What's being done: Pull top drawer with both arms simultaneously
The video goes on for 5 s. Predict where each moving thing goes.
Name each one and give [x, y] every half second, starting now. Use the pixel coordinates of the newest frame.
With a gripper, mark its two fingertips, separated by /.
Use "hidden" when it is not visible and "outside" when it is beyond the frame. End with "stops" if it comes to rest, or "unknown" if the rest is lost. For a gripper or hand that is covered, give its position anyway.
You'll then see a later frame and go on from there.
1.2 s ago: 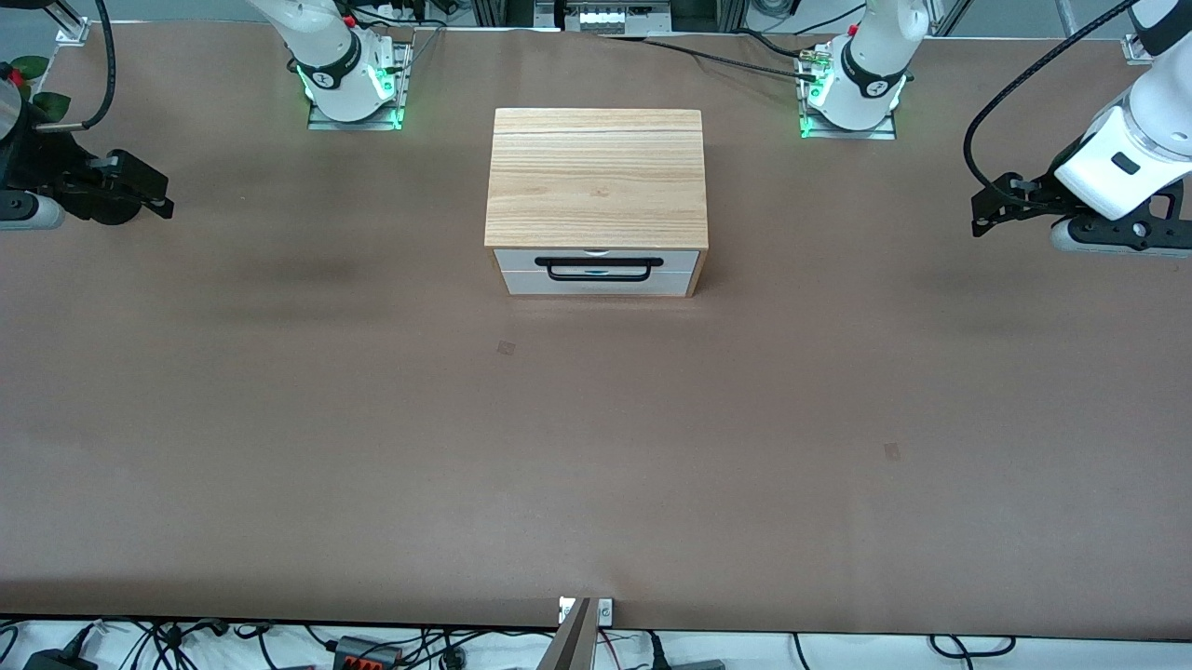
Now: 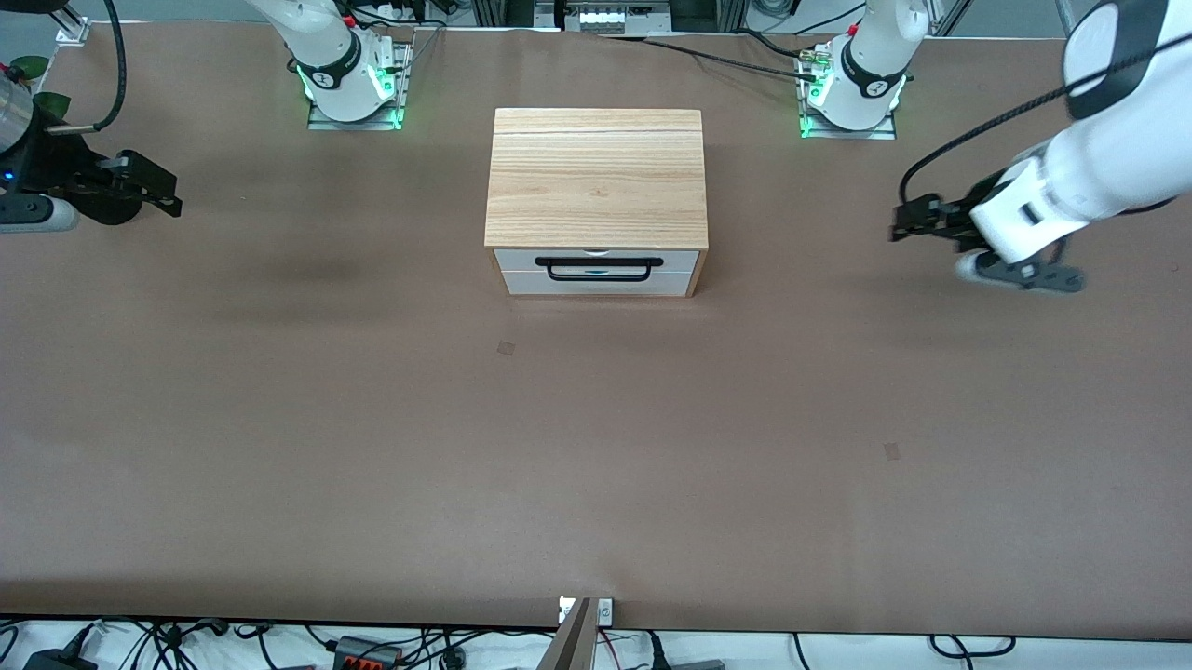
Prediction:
robot's left gripper: [895, 235]/[956, 246] [818, 272]/[867, 283] [746, 297]/[783, 304] [691, 309]/[714, 314] [660, 290]/[679, 303] [645, 271]/[658, 287] [635, 266]/[640, 280] [632, 265]/[634, 273] [631, 269]/[632, 273] [631, 272]/[631, 276] [631, 287]/[631, 291]
robot's right gripper: [101, 212]/[174, 210] [186, 214]/[243, 207] [332, 259]/[360, 248] [444, 291]/[453, 273] [543, 303]/[543, 284] [561, 291]/[561, 276] [565, 282]/[565, 271] [565, 276]/[565, 268] [566, 275]/[565, 271] [565, 276]/[565, 272] [565, 291]/[564, 287]

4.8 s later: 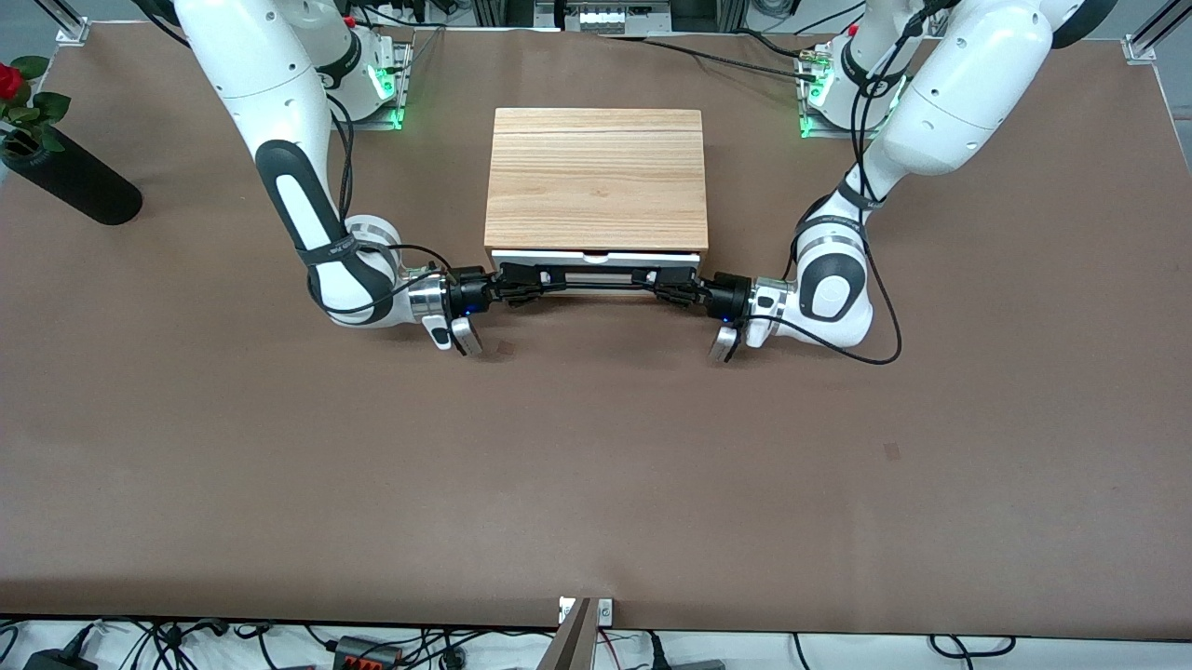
white-fronted wooden drawer with black handle: [596, 210] [596, 238] [596, 262] stops
robot's left gripper: [631, 277]/[631, 281] [632, 306]/[632, 310] [634, 329]/[634, 333] [644, 341]/[644, 347] [648, 343]/[647, 353] [676, 369]/[675, 383] [702, 378]/[706, 392] [755, 365]/[772, 383] [809, 347]/[848, 370] [890, 312]/[947, 339] [971, 290]/[1045, 309]
robot's right gripper: [565, 282]/[565, 277] [565, 310]/[564, 306] [565, 335]/[565, 331] [564, 342]/[563, 337] [548, 357]/[544, 340] [548, 362]/[542, 341] [514, 368]/[525, 349] [400, 365]/[434, 343] [235, 316]/[294, 304] [109, 240]/[185, 243] [67, 232]/[141, 233]

